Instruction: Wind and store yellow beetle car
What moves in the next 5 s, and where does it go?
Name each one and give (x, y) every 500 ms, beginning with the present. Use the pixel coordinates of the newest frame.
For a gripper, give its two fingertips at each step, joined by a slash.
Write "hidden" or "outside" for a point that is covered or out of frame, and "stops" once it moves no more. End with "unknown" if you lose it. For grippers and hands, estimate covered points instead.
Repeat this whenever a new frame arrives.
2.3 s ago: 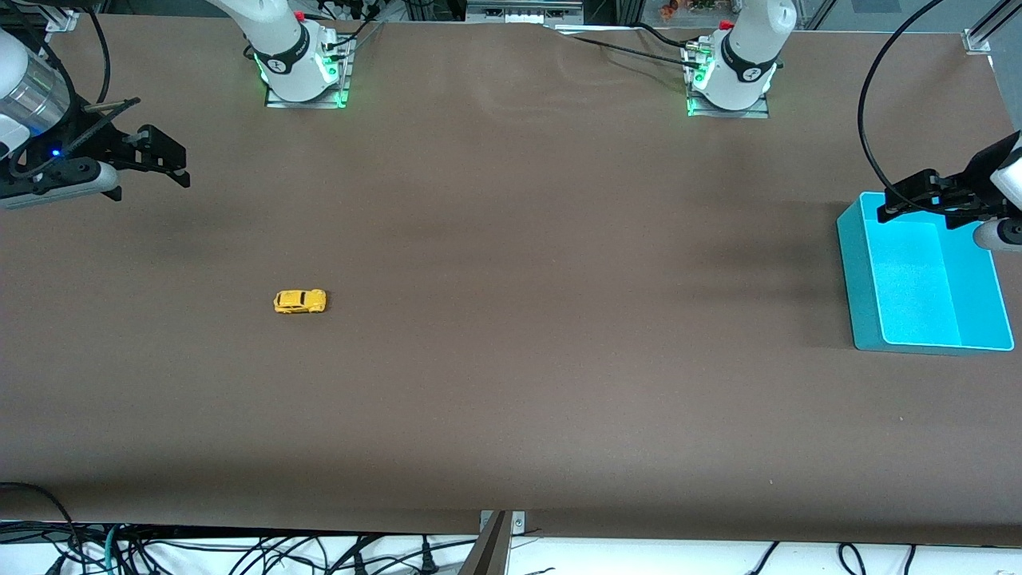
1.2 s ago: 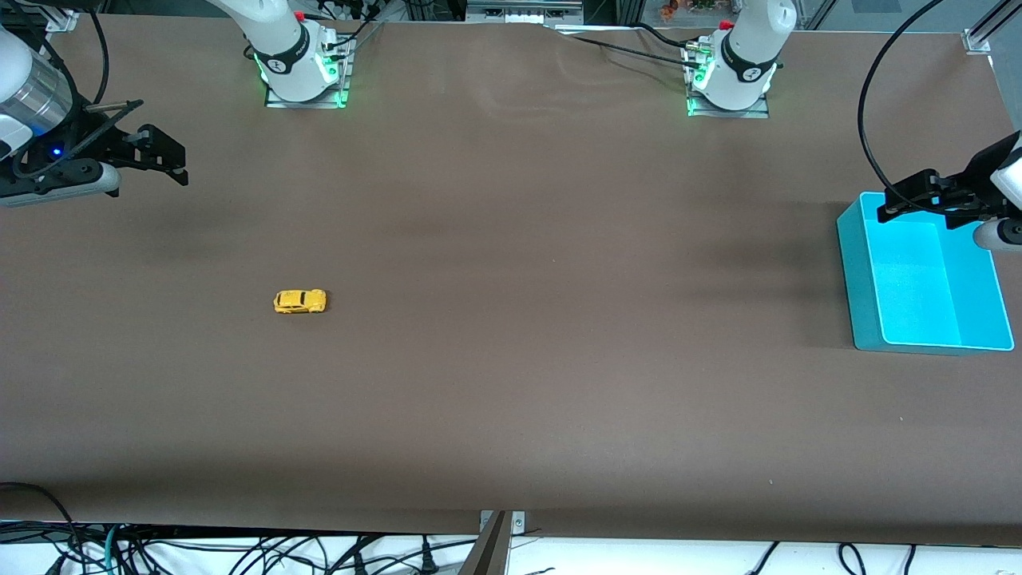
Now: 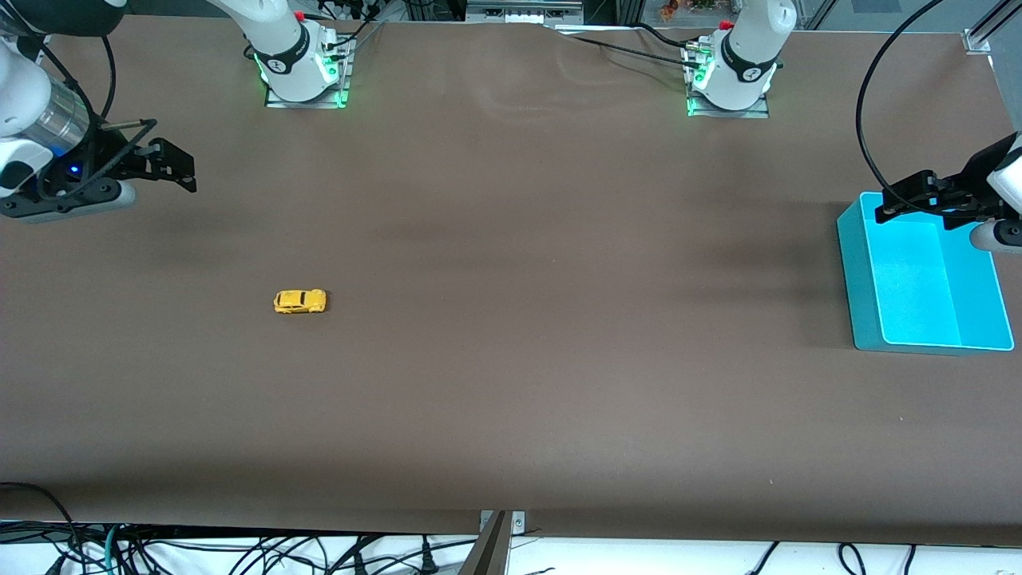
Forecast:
yellow beetle toy car: (300, 300) (300, 300) (300, 300) (300, 300) (300, 300) (300, 300) (300, 300) (303, 302) (303, 303) (285, 304) (253, 305)
robot's right gripper: (129, 198)/(191, 187) (132, 201)/(193, 190) (142, 212)/(201, 201) (200, 250)/(250, 233) (260, 279)/(287, 241) (271, 306)/(282, 266) (289, 316)/(297, 276) (295, 314)/(299, 289) (302, 311)/(303, 294) (286, 312)/(288, 295) (247, 313)/(249, 296)

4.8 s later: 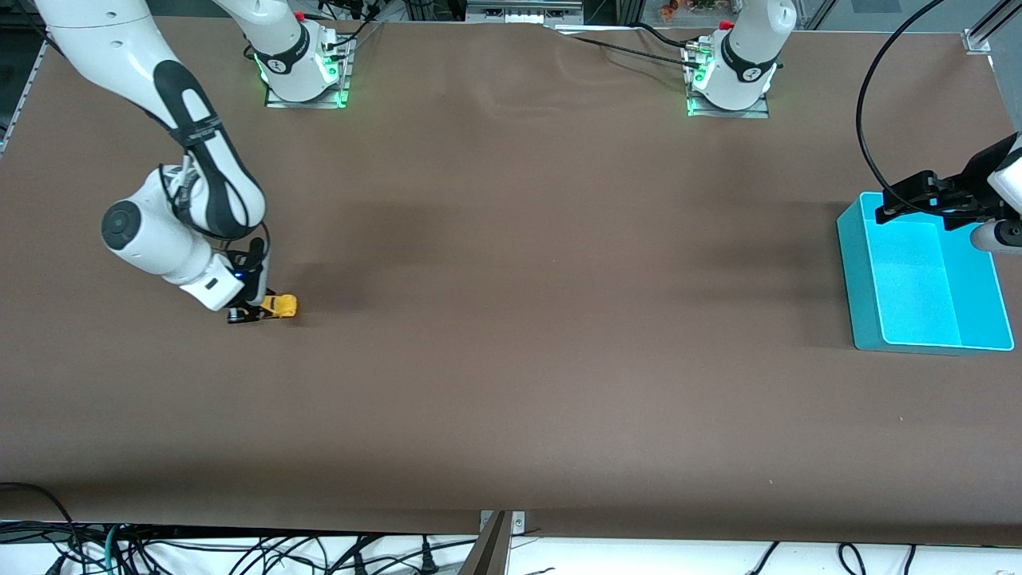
yellow beetle toy car: (271, 305) (234, 305) (220, 303) (227, 302) (304, 290) (456, 254) (608, 218) (724, 190) (749, 185) (773, 179) (774, 179)
robot's left gripper: (880, 216)/(943, 223) (880, 216)/(943, 223) (880, 216)/(943, 223) (880, 216)/(943, 223) (880, 216)/(943, 223) (880, 217)/(942, 223) (879, 217)/(942, 223) (878, 218)/(940, 225) (875, 219)/(937, 225) (859, 216)/(920, 227) (792, 223)/(848, 241)
robot's right gripper: (266, 313)/(268, 296) (226, 312)/(228, 295) (214, 312)/(216, 295) (225, 315)/(227, 291) (232, 334)/(232, 302) (225, 326)/(228, 291) (181, 305)/(195, 264) (137, 287)/(165, 240) (119, 264)/(158, 222) (122, 240)/(170, 208) (114, 196)/(173, 179)

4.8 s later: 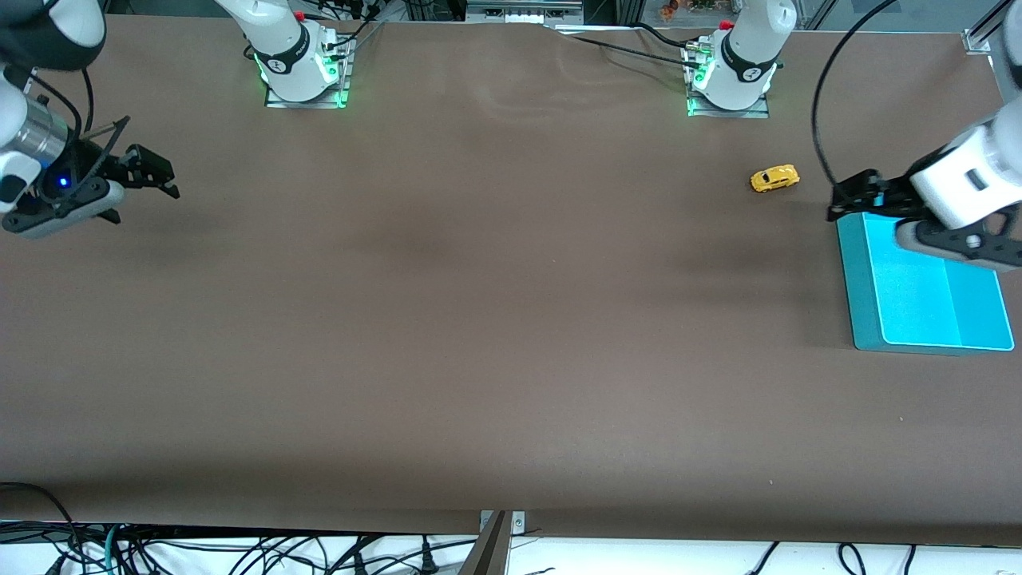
robot's left gripper: (832, 215)/(893, 230) (766, 216)/(812, 243) (774, 200)/(803, 238) (809, 188)/(825, 229) (788, 176)/(799, 215) (766, 155)/(773, 193) (769, 151)/(774, 189) (783, 152)/(788, 190) (782, 157)/(787, 191) (780, 167)/(783, 185) (789, 168)/(791, 186)
robot's right gripper: (120, 217)/(174, 194) (108, 181)/(168, 167) (110, 175)/(171, 165) (118, 169)/(179, 161) stops

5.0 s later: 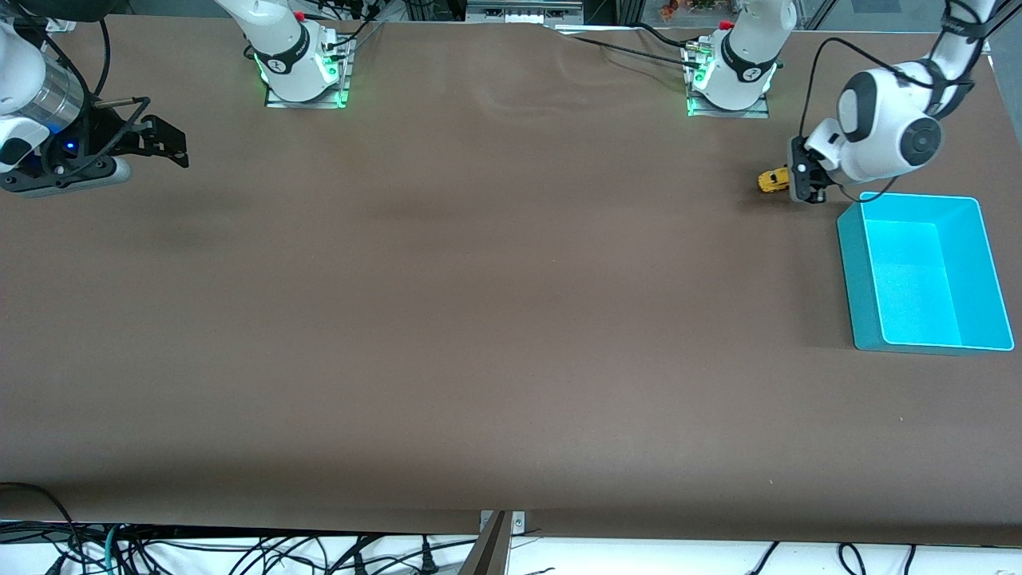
yellow beetle toy car: (781, 179) (842, 187) (904, 213) (914, 251) (898, 269) (889, 276) stops
robot's left gripper: (789, 168)/(791, 186) (840, 172)/(843, 193) (926, 198)/(930, 219) (925, 241)/(927, 263) (893, 266)/(892, 286) (893, 264)/(892, 287) (926, 233)/(927, 276) (901, 212)/(917, 258) (826, 204)/(863, 245) (759, 197)/(813, 217) (774, 204)/(830, 217)
robot's right gripper: (124, 173)/(183, 163) (124, 173)/(183, 163) (123, 173)/(182, 163) (123, 177)/(183, 167) (119, 187)/(179, 177) (112, 186)/(173, 175) (109, 182)/(170, 173) (103, 189)/(165, 179) stops

